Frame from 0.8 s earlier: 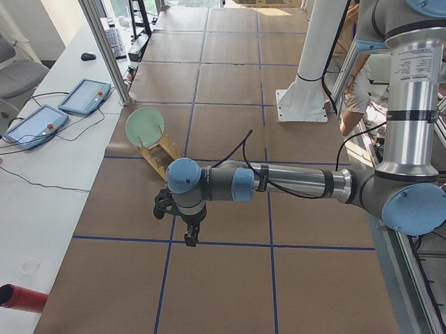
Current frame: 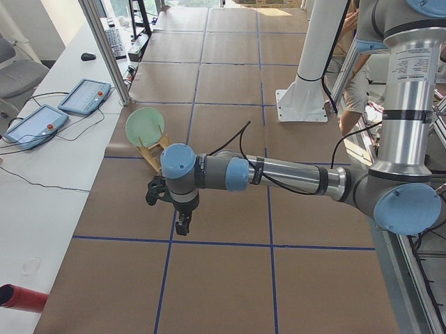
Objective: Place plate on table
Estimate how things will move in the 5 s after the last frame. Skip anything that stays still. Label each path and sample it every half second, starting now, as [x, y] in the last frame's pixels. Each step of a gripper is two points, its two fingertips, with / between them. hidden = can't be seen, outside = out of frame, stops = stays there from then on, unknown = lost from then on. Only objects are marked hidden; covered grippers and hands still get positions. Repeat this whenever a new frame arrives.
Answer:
light green plate: [145, 127] [145, 127] [145, 127] [145, 127] [145, 127] [145, 127] [145, 127] [145, 127] [144, 125] [147, 115] [153, 101]
black robot gripper: [181, 235]/[184, 230] [171, 208]/[174, 202] [161, 180]/[164, 175] [151, 153]/[154, 148] [150, 140]/[153, 136] [148, 127]/[151, 124] [146, 122]/[148, 119] [144, 117]/[146, 114] [143, 115]/[145, 113] [145, 105]/[147, 102] [149, 88]/[151, 86]

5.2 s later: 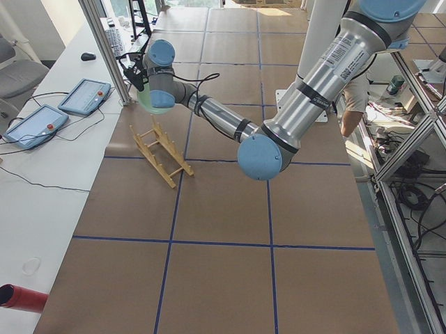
light green plate: [155, 96] [180, 107] [206, 119] [224, 127] [225, 128] stops
black robot gripper: [151, 83]/[152, 81] [175, 95]/[176, 93] [199, 108]/[200, 106] [212, 118]/[213, 117] [194, 122]/[196, 123] [176, 126]/[179, 129] [166, 144]/[170, 147] [174, 196]/[177, 195] [182, 243]/[184, 237] [185, 247]/[188, 241] [188, 250]/[190, 244]

